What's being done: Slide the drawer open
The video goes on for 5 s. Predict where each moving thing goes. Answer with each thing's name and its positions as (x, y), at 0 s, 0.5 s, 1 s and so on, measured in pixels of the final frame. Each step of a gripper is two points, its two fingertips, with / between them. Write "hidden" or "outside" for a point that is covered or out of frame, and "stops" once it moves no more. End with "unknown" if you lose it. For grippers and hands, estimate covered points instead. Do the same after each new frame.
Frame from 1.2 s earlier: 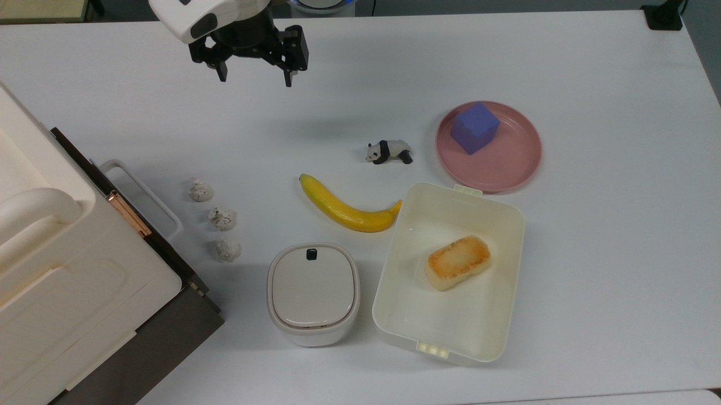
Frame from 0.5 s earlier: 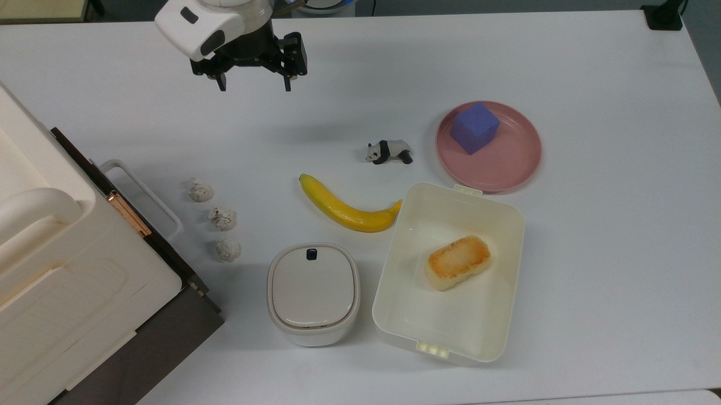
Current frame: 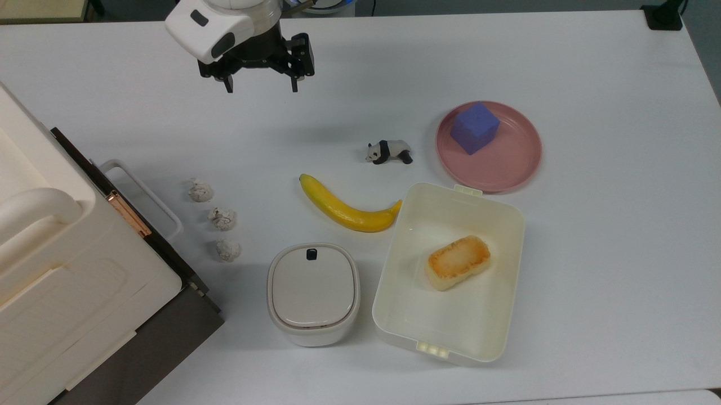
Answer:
wooden drawer with white handle: (97, 235) (97, 235) (97, 235) (97, 235) (97, 235) (97, 235) (97, 235) (97, 235) (99, 234) (110, 227) (145, 204)
gripper: (233, 89)/(292, 88) (245, 99)/(294, 98) (264, 102)/(284, 101) (279, 111)/(288, 110) (261, 132)/(272, 132) (176, 137)/(210, 130) (133, 181)/(167, 175) (134, 193)/(166, 186) (145, 201)/(172, 195) (160, 201)/(182, 194) (199, 175)/(217, 168)

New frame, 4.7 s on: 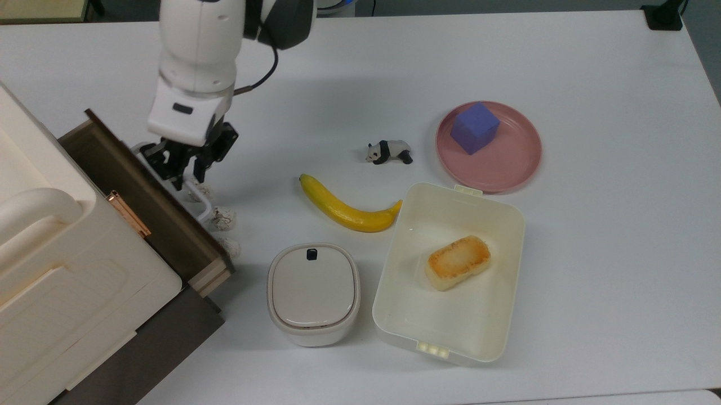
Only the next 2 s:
wooden drawer with white handle: (127, 216) (154, 198) stops
gripper: (175, 191)/(195, 184) (212, 160)/(230, 153) (248, 103)/(270, 95) (262, 39)/(320, 36) (258, 44)/(318, 46)

